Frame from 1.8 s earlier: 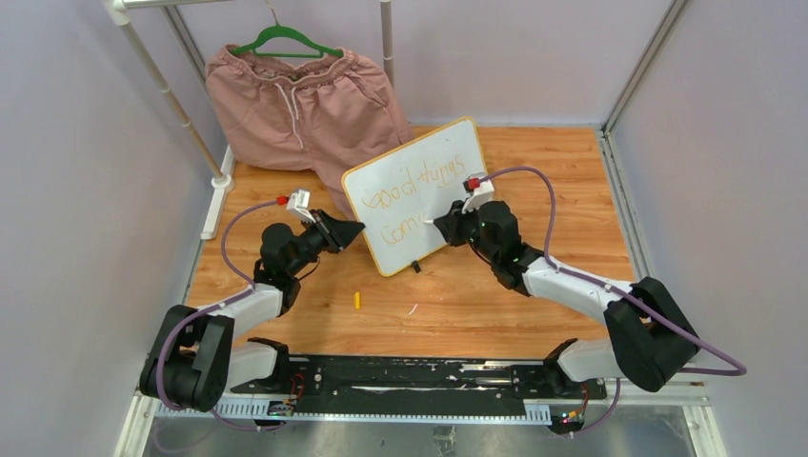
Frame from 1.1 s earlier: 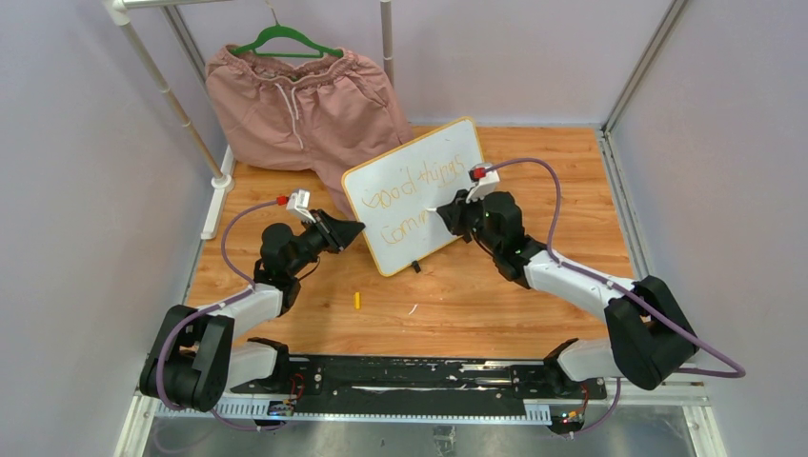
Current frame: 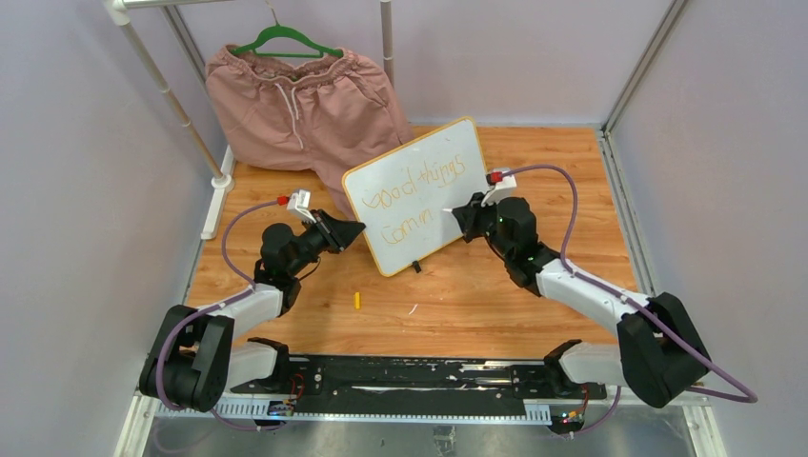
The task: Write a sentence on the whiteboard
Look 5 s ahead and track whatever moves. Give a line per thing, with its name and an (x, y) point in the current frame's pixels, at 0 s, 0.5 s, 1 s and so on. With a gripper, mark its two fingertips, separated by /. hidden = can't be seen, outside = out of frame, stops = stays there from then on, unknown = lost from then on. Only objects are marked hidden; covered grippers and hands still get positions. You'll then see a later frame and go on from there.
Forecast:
white marker pen: (461, 212) (460, 210) (455, 209) (452, 217) (456, 219) (456, 218) (457, 217) (456, 223) (443, 237) (444, 225) (440, 210)
robot's right gripper: (456, 209)/(458, 208) (455, 204)/(457, 203) (449, 203)/(451, 202) (446, 214)/(448, 214) (453, 214)/(455, 213) (452, 203)/(455, 203) (453, 206)/(455, 206) (452, 219)/(455, 219) (435, 236)/(438, 236) (439, 220)/(441, 219) (434, 206)/(437, 205)

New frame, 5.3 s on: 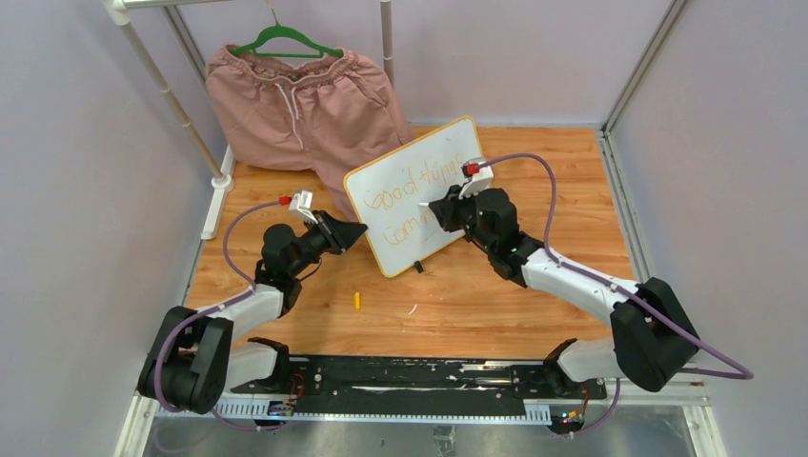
white marker pen: (438, 207) (439, 205) (440, 204) (441, 202) (471, 210) stops
robot's right gripper: (433, 202)/(435, 201) (432, 202)/(435, 202) (432, 203)/(435, 202) (436, 198)/(439, 197) (469, 212)/(472, 211) stops

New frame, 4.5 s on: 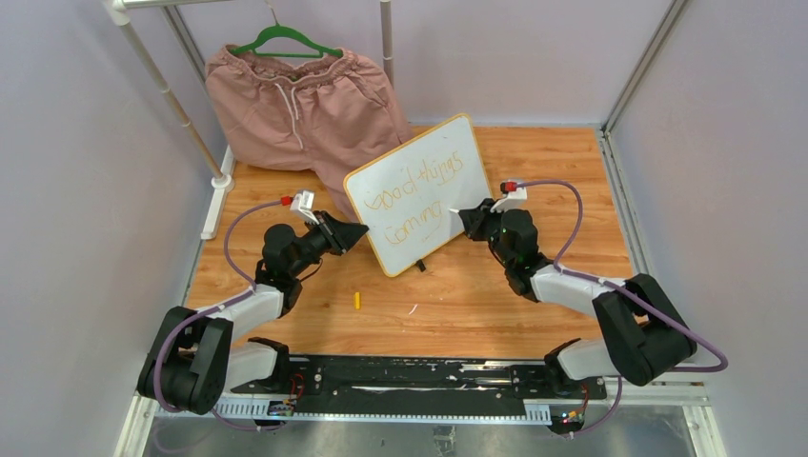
white marker pen: (467, 213) (471, 212) (476, 212) (488, 223) (494, 240) (496, 260) (499, 269) stops
robot's left gripper: (365, 226)/(367, 226) (365, 226)/(367, 226) (363, 226)/(367, 226) (355, 226)/(366, 225) (330, 248)/(350, 239) (311, 299)/(340, 281) (322, 301)/(354, 295) (330, 294)/(356, 292) (339, 293)/(362, 291) (344, 293)/(362, 292) (350, 293)/(360, 292)
robot's right gripper: (463, 210)/(465, 210) (463, 210)/(465, 210) (471, 206)/(473, 206) (485, 217)/(487, 217) (488, 235)/(490, 235) (488, 255)/(490, 254) (491, 263)/(493, 263) stops

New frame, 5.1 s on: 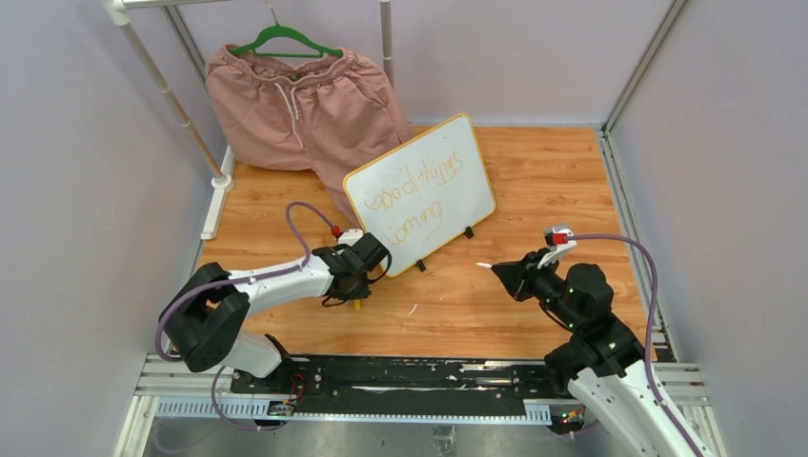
white marker pen: (502, 269) (504, 269) (504, 269) (504, 269) (504, 269) (500, 265) (486, 245) (470, 212) (448, 205) (416, 221) (384, 234)
yellow marker cap: (357, 300) (356, 303) (356, 304) (353, 304) (348, 306) (347, 287) (359, 235) (366, 189) (360, 166) (348, 158) (341, 150)
robot's left gripper: (352, 293)/(359, 292) (352, 293)/(359, 293) (345, 298)/(358, 296) (349, 298)/(356, 298) (347, 301)/(352, 301) (345, 283)/(349, 282) (363, 221)/(367, 220) (369, 168)/(372, 167) (347, 157)/(348, 156) (348, 148)/(349, 148) (335, 142)/(335, 141)
robot's right gripper: (495, 264)/(497, 264) (496, 265)/(498, 264) (496, 265)/(498, 264) (496, 265)/(499, 264) (496, 265)/(498, 264) (493, 262)/(495, 261) (481, 240)/(483, 239) (472, 198)/(474, 196) (444, 199)/(446, 195) (398, 218)/(400, 214) (373, 229)/(376, 226)

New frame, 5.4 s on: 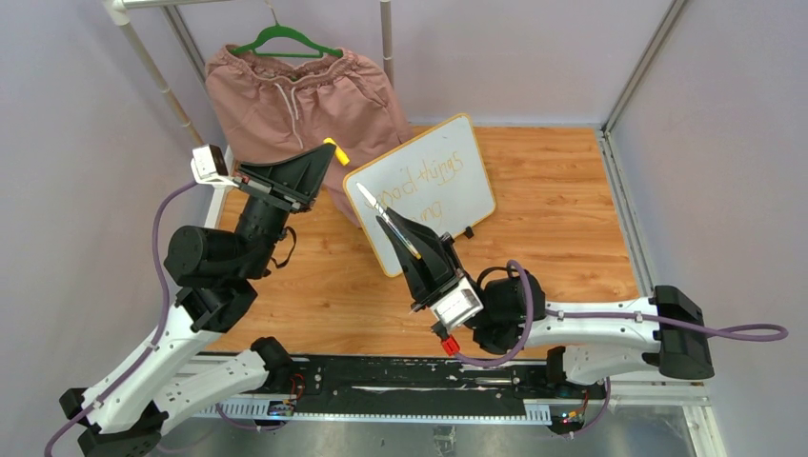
white marker pen: (388, 221) (387, 207) (382, 206) (380, 206) stops
robot's right gripper: (380, 215)/(383, 212) (379, 201)/(383, 198) (374, 200)/(378, 197) stops

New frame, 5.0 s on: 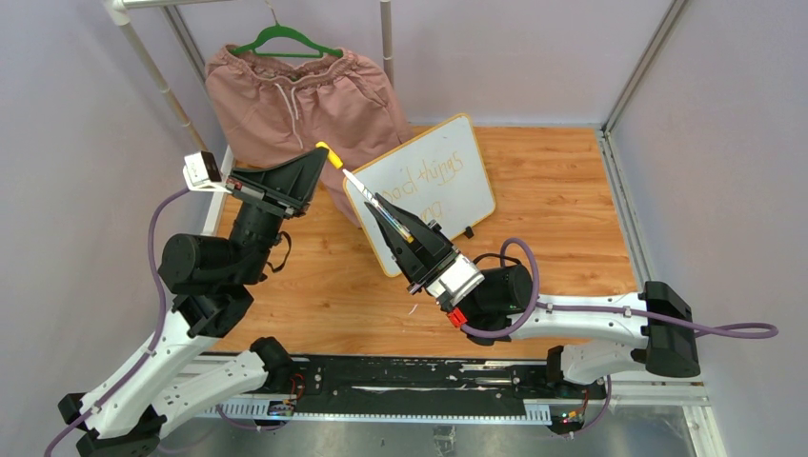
robot's left gripper: (327, 146)/(326, 145) (326, 145)/(325, 144) (328, 146)/(327, 146) (327, 148)/(326, 147) (328, 150)/(326, 150) (330, 152)/(328, 151) (332, 153)/(330, 152) (336, 151)/(334, 150) stops
robot's right gripper: (369, 199)/(373, 195) (368, 199)/(371, 196) (367, 200)/(370, 197) (366, 199)/(370, 196) (366, 198)/(370, 195) (363, 199)/(366, 195) (358, 194)/(362, 191) (354, 193)/(358, 189) (355, 192)/(359, 189) (353, 195)/(357, 192) (346, 192)/(349, 190)

